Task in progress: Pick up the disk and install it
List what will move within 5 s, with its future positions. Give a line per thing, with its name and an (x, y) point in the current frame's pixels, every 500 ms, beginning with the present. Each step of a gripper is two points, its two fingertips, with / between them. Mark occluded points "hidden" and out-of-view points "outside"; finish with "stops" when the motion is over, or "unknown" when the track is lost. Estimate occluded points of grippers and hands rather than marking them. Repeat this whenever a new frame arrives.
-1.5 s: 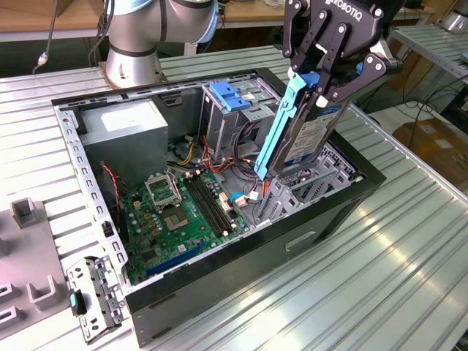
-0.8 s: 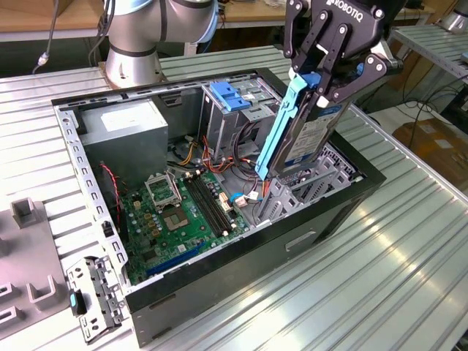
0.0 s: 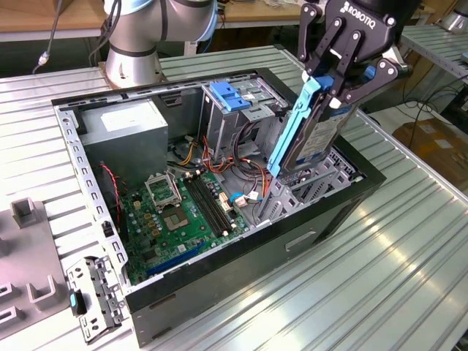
hard disk in blue caddy: (321, 124) (324, 124) (326, 125) (329, 125) (329, 127) (329, 128) (330, 130) (330, 132) (331, 135) (331, 137) (329, 138)
gripper: (309, 103)/(323, 117) (315, 103)/(329, 117) (317, 104)/(331, 117) (317, 104)/(331, 117) (317, 104)/(331, 117) (317, 106)/(331, 119) (318, 109)/(331, 122) (318, 111)/(332, 124) (319, 114)/(332, 127) stops

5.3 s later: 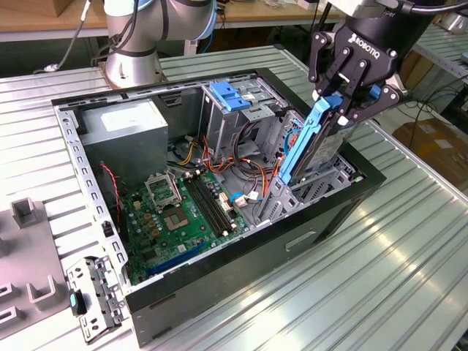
hard disk in blue caddy: (329, 139) (329, 139) (329, 139) (328, 140) (326, 144) (323, 148) (320, 153) (317, 158) (314, 162) (312, 167) (307, 175)
gripper: (317, 118)/(330, 131) (316, 119)/(330, 131) (316, 119)/(330, 131) (316, 120)/(329, 133) (314, 124)/(326, 137) (312, 128)/(324, 141) (309, 133)/(321, 145) (307, 137)/(319, 150) (303, 144)/(315, 156) (301, 148)/(312, 161) (301, 149)/(312, 162)

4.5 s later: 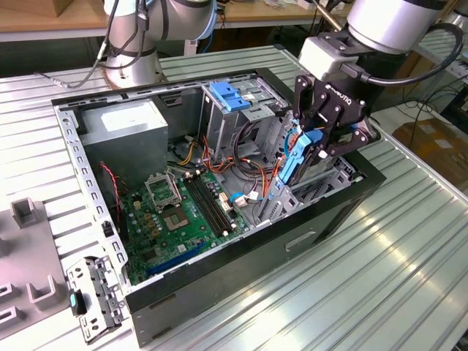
hard disk in blue caddy: (312, 167) (307, 175) (302, 183) (297, 191) (292, 199) stops
gripper: (301, 148)/(312, 161) (301, 149)/(312, 162) (298, 146)/(315, 165) (300, 154)/(309, 165) (304, 161)/(304, 161) (304, 161)/(304, 161) (304, 161)/(304, 161) (304, 161)/(304, 161) (306, 161)/(306, 161) (314, 158)/(315, 158) (319, 157)/(320, 157)

